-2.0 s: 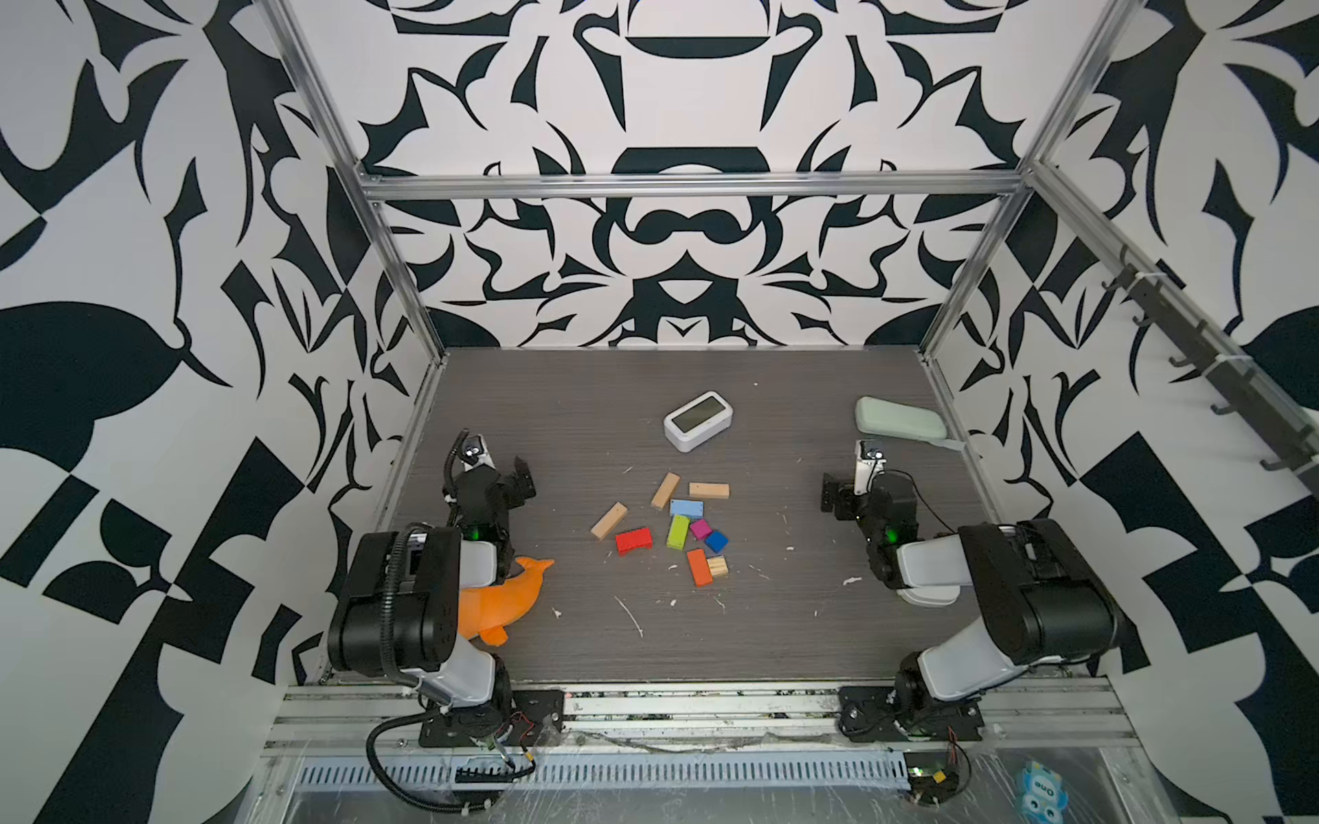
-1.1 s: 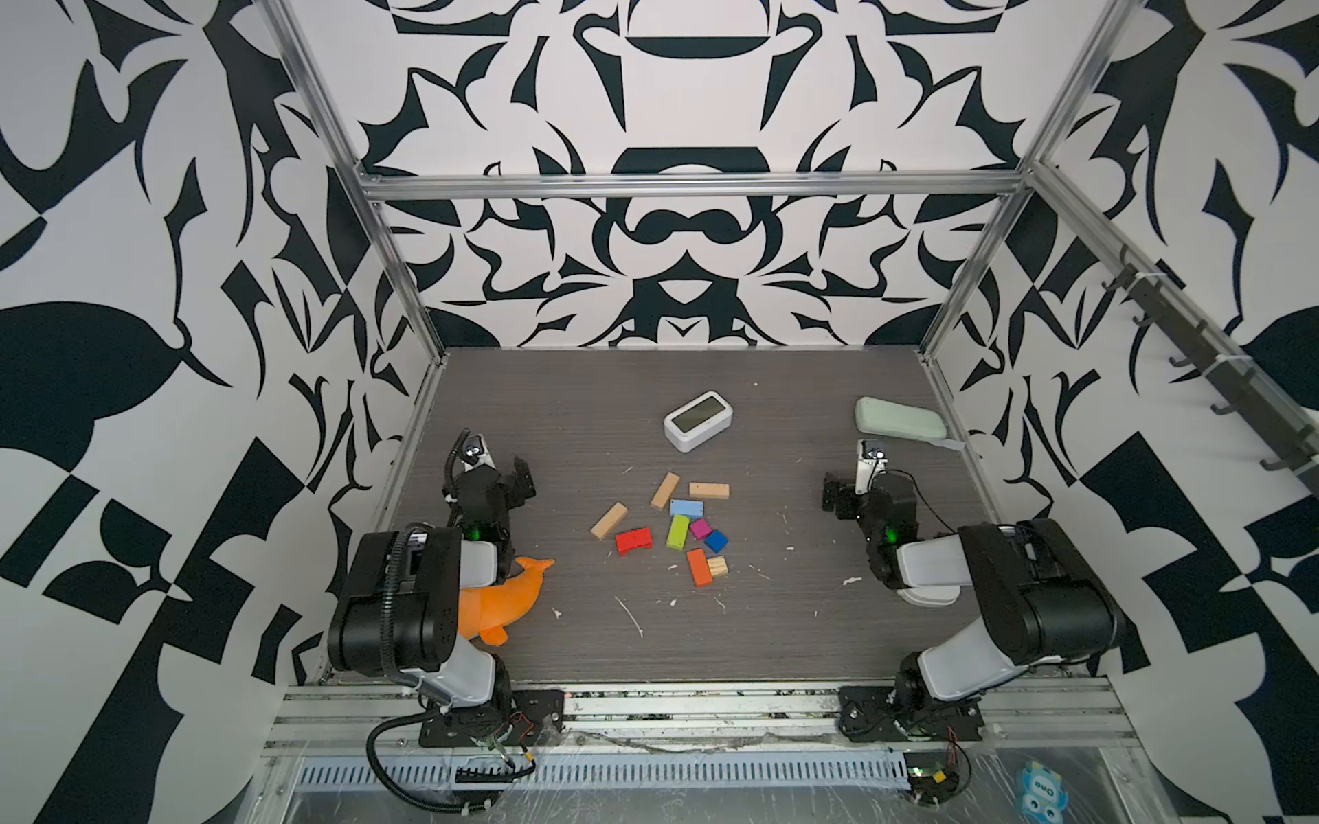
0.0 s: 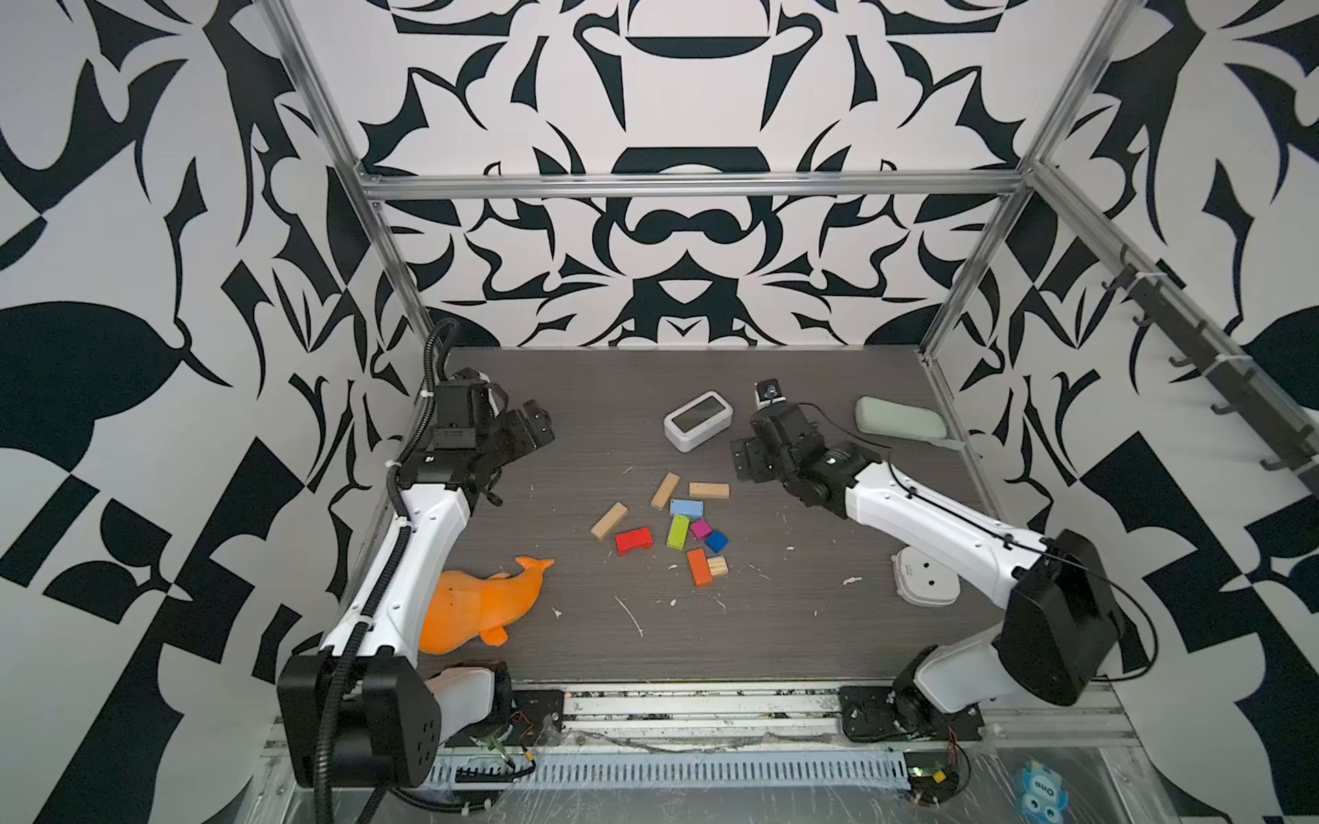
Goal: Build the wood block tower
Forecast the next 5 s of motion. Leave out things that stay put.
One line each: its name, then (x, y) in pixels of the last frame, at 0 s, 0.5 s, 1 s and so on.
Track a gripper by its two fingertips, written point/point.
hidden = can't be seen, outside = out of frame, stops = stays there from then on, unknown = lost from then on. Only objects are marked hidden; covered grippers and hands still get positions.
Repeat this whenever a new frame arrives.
long natural wood block: (709, 490) (709, 490) hidden hidden hidden hidden hidden hidden hidden (746, 507) (746, 507)
robot's left gripper: (499, 441)/(546, 417) (560, 456)/(604, 443) (560, 453)/(604, 444) (562, 454)/(605, 446) (563, 455)/(606, 446) (572, 460)/(613, 449) (580, 461)/(619, 451) stops
robot's right gripper: (741, 448)/(795, 437) (722, 475)/(772, 474) (696, 485)/(742, 486) (687, 488)/(730, 488) (690, 492)/(731, 492) (695, 492)/(731, 492) (715, 500)/(752, 499) (728, 511)/(766, 510) (722, 510)/(769, 508) (717, 492)/(766, 483) (691, 479)/(732, 457)

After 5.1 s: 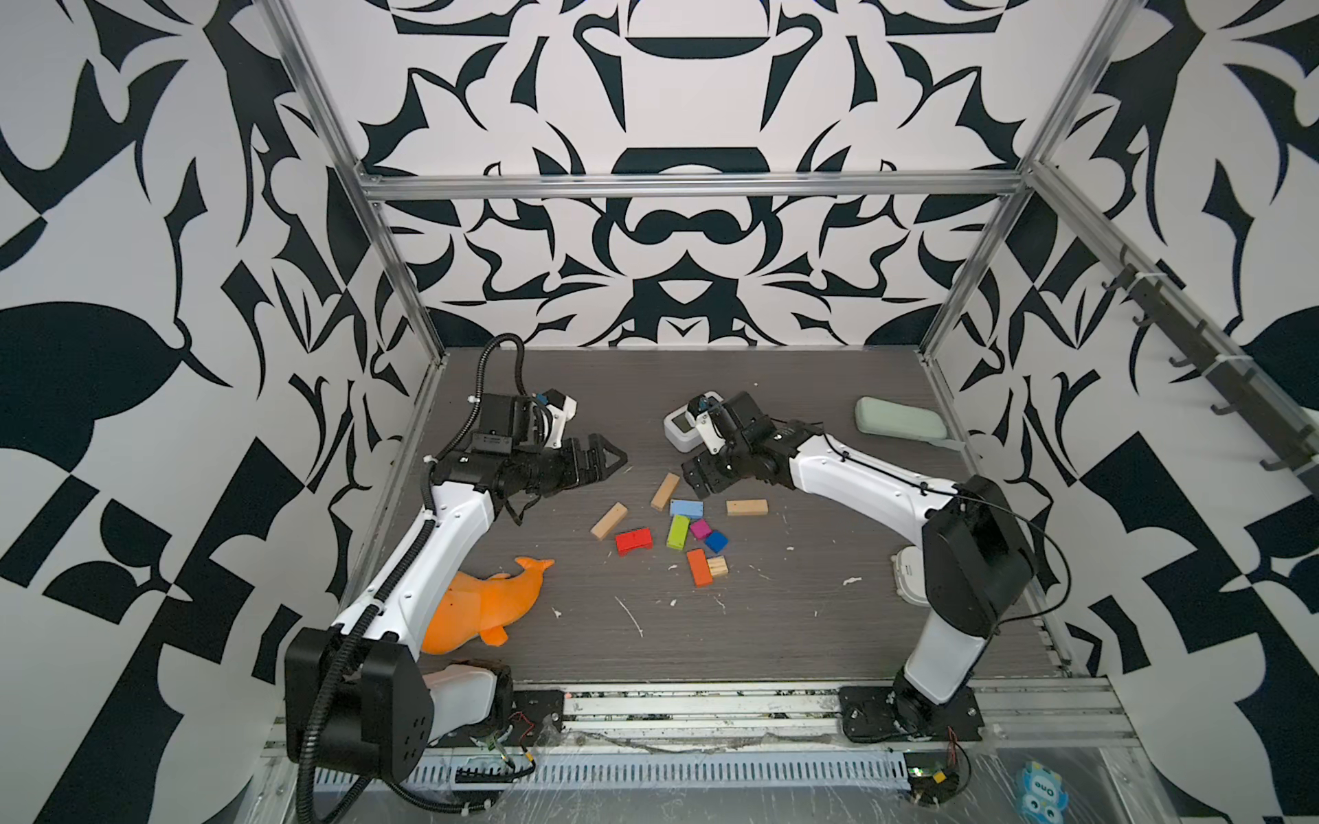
robot's right gripper: (685, 478)/(725, 455) (663, 478)/(695, 451) (651, 484)/(679, 456) (648, 509)/(672, 476) (650, 511)/(673, 477) (652, 509)/(672, 478) (656, 504)/(678, 481) (660, 484)/(689, 468) (682, 476)/(716, 466) (726, 518)/(762, 512) (734, 530)/(770, 527)

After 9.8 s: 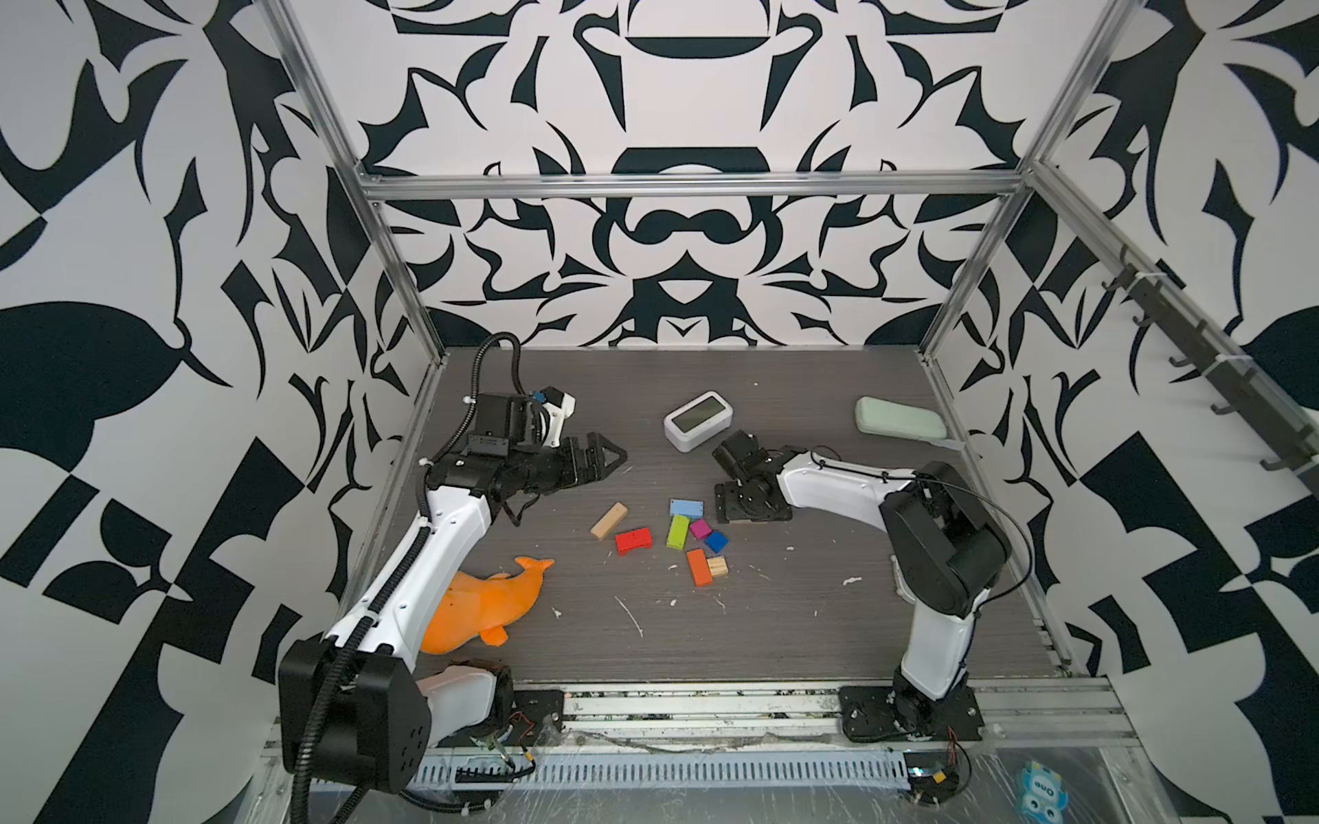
robot's left gripper: (585, 468)/(624, 456) (585, 469)/(624, 456) (579, 489)/(617, 466) (548, 493)/(586, 464) (542, 515)/(579, 484) (541, 514)/(579, 484) (541, 514)/(579, 484) (541, 515)/(579, 486) (547, 516)/(584, 488) (570, 510)/(611, 490) (606, 502)/(649, 491)
robot's right gripper: (727, 510)/(770, 509) (726, 512)/(775, 508) (696, 499)/(743, 483) (630, 506)/(669, 478) (598, 527)/(632, 496) (587, 541)/(619, 508) (593, 539)/(622, 507) (598, 530)/(625, 505) (627, 483)/(660, 470) (681, 504)/(717, 494) (728, 527)/(767, 522)

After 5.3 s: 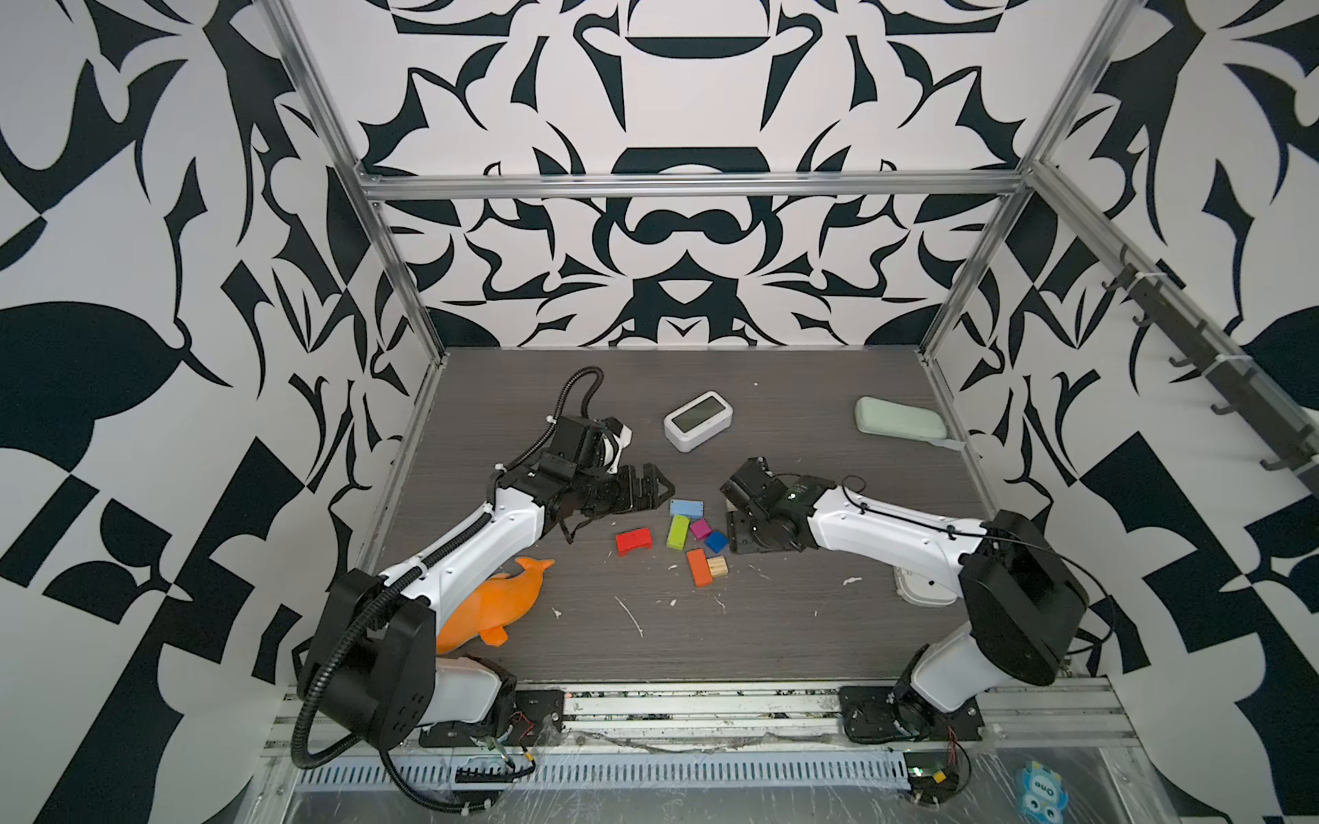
robot's left gripper: (629, 497)/(671, 489) (637, 494)/(677, 485) (637, 495)/(676, 486) (636, 497)/(676, 488) (635, 497)/(675, 488) (634, 496)/(675, 488) (634, 496)/(675, 488) (634, 496)/(674, 488) (626, 497)/(667, 488) (636, 481)/(679, 478) (663, 486)/(704, 488)
robot's right gripper: (737, 537)/(774, 535) (738, 540)/(774, 538) (737, 539)/(773, 538) (733, 534)/(770, 533) (735, 531)/(772, 531) (734, 529)/(771, 529) (732, 528)/(772, 528) (730, 528)/(774, 528) (723, 526)/(771, 526) (738, 507)/(790, 506) (754, 512)/(807, 512)

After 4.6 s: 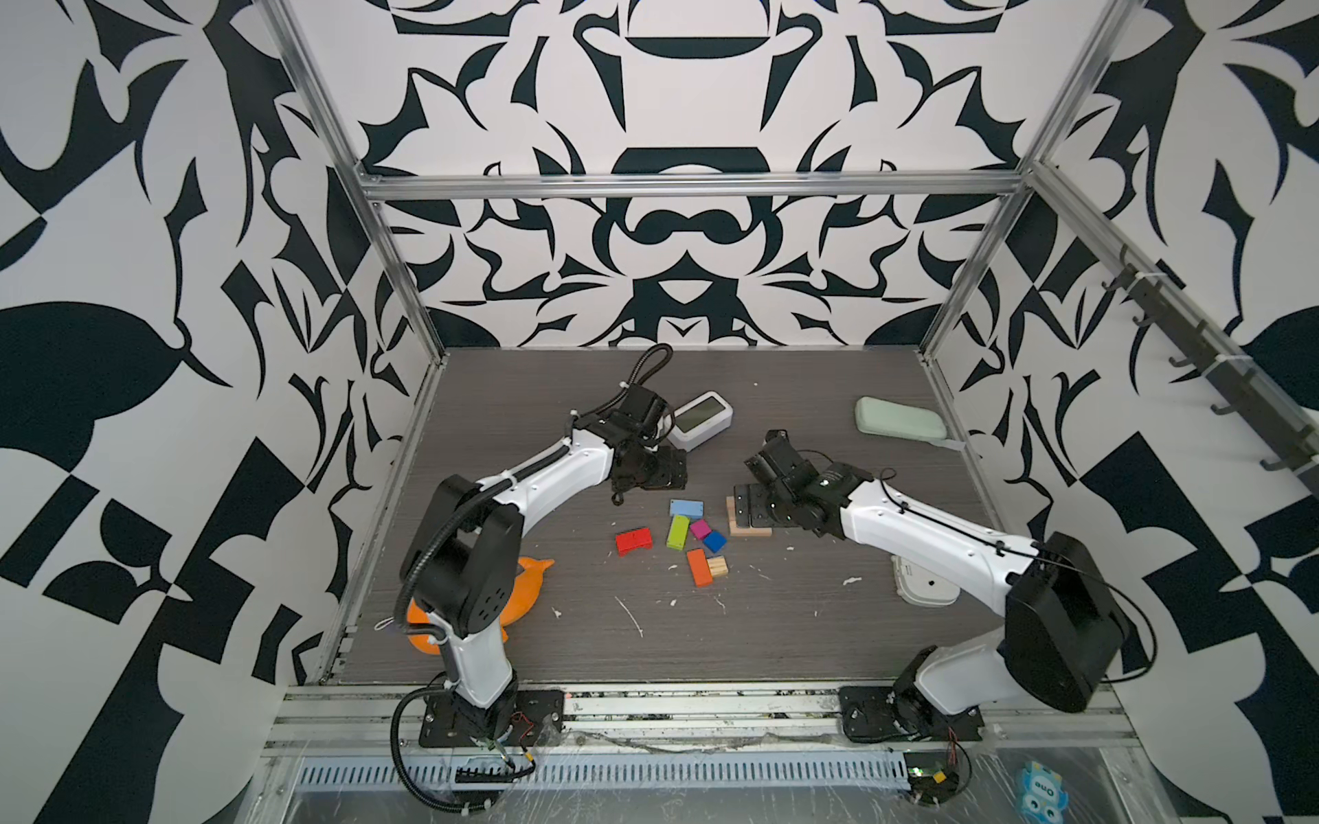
light blue block: (686, 507) (686, 507) (686, 507) (661, 507) (641, 507) (639, 507) hidden hidden hidden (637, 499) (637, 499)
robot's left gripper: (643, 479)/(686, 478) (666, 489)/(705, 492) (664, 500)/(704, 505) (643, 501)/(682, 505) (621, 503)/(657, 502) (617, 502)/(662, 496) (629, 519)/(669, 510) (643, 520)/(678, 510) (652, 504)/(686, 494) (648, 481)/(682, 475) (628, 474)/(662, 481)

